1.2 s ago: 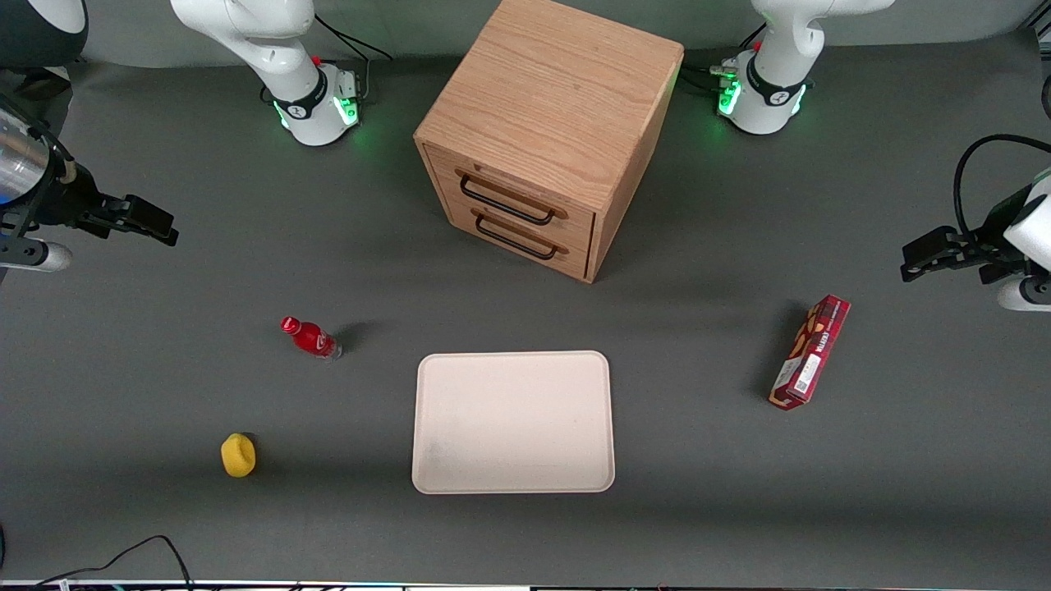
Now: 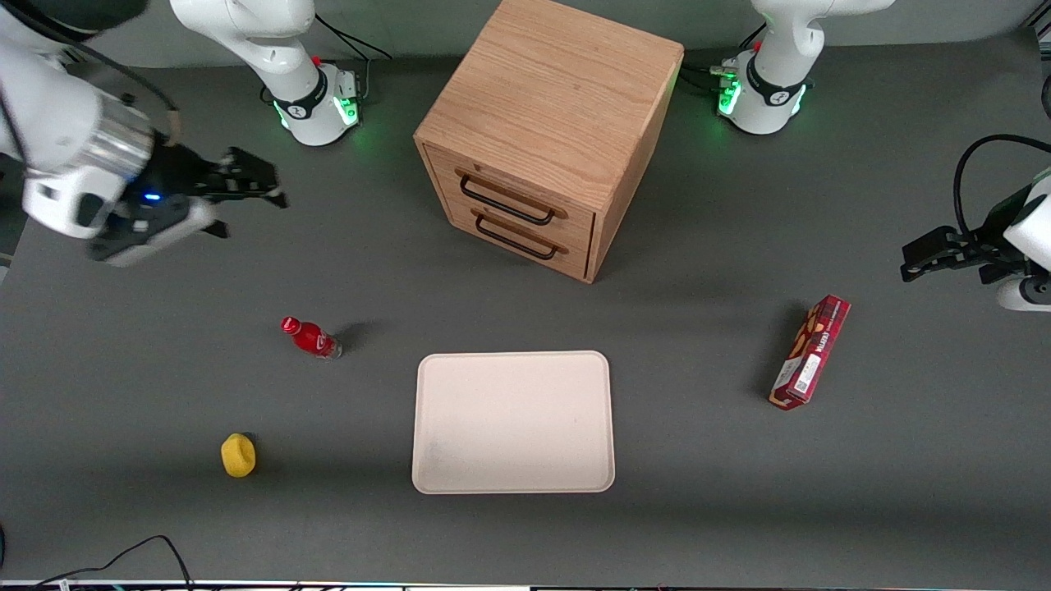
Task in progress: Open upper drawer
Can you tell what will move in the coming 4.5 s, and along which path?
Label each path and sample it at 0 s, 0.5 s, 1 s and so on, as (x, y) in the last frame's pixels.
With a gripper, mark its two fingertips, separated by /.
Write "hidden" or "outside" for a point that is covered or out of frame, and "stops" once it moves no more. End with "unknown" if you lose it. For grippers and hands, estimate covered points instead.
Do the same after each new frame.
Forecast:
wooden upper drawer with black handle: (539, 138) (539, 138) (539, 138) (539, 138) (526, 164) (510, 196) (494, 228) (481, 250) (476, 258) (476, 258)
gripper: (230, 231)/(284, 204) (421, 246)/(447, 195) (484, 241)/(504, 193) (490, 251)/(509, 205) (480, 286)/(500, 241) (453, 317)/(474, 274) (433, 344)/(454, 300) (395, 380)/(415, 330) (329, 359)/(370, 302) (155, 247)/(221, 217)

